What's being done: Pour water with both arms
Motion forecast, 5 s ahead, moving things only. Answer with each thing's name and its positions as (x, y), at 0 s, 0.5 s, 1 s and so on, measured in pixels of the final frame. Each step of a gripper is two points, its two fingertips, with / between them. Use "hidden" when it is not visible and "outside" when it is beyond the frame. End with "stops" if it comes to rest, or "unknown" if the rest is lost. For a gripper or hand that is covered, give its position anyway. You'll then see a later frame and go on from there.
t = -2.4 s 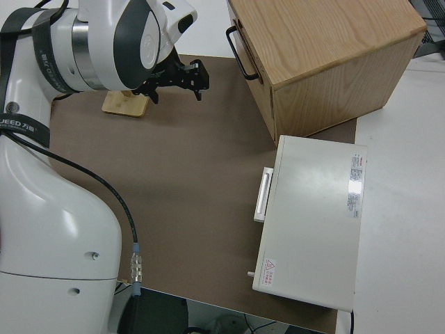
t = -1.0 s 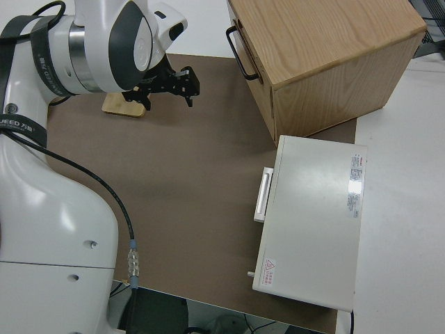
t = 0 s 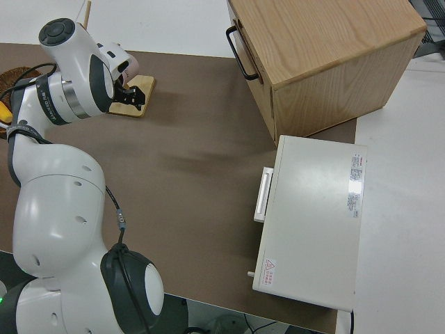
pink mug: (122, 68) (122, 68) (122, 68) (122, 67) (120, 67) (123, 70) (127, 73) (132, 77) (148, 84) (118, 105) (80, 129)
robot's right gripper: (139, 107)/(110, 108) (141, 89)/(115, 95) (141, 77)/(118, 83) (135, 69)/(123, 72) (132, 69)/(130, 70) (132, 72)/(131, 73) (136, 74)/(135, 75) (141, 76)/(140, 76) (157, 81)/(155, 81) (152, 107)/(150, 108) (113, 137)/(112, 137)

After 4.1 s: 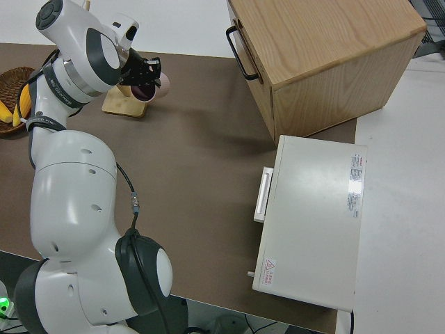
pink mug: (150, 85) (113, 109) (75, 132) (50, 150) (49, 154) stops
robot's right gripper: (158, 82)/(157, 83) (149, 112)/(148, 112) (105, 141)/(103, 141) (59, 158)/(58, 158) (50, 168)/(49, 168) (55, 168)/(45, 162) (55, 145)/(32, 131) (90, 118)/(61, 106) (146, 104)/(112, 98) (199, 107)/(160, 107) (222, 120)/(181, 120)

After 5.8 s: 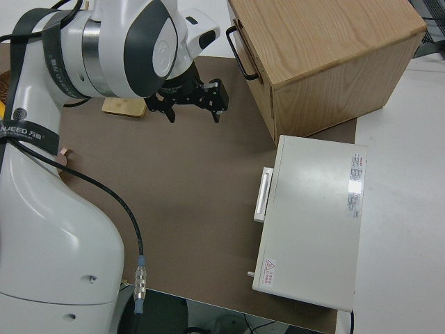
robot's left gripper: (5, 173)/outside (18, 179)/(3, 176) (22, 178)/(7, 175) (24, 181)/(9, 178) (24, 178)/(9, 176) (23, 177)/(8, 174) (20, 177)/(5, 175) stops

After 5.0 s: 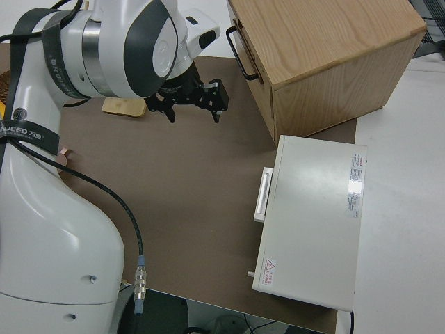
robot's left gripper: (18, 178)/(3, 175) (23, 178)/(8, 174) (26, 184)/(11, 180) (14, 168)/outside outside outside outside outside outside outside outside

